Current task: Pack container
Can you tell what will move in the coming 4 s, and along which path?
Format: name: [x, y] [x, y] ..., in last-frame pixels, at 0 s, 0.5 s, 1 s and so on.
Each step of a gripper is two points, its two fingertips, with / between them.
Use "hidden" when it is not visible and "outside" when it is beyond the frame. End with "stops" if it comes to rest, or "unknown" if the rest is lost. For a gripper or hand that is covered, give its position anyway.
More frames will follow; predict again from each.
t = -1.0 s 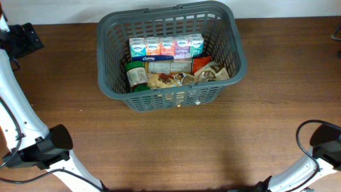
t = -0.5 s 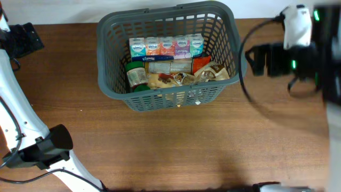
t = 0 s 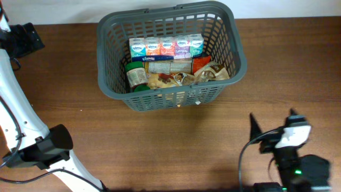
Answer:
robot's left gripper: [3, 58]/[37, 43] [3, 58]/[37, 43] [3, 58]/[37, 43] [5, 59]/[39, 44] [55, 107]/[91, 98] [84, 117]/[114, 115] [92, 122]/[120, 121] stops
robot's right gripper: [252, 115]/[285, 111] [238, 127]/[266, 124] stops

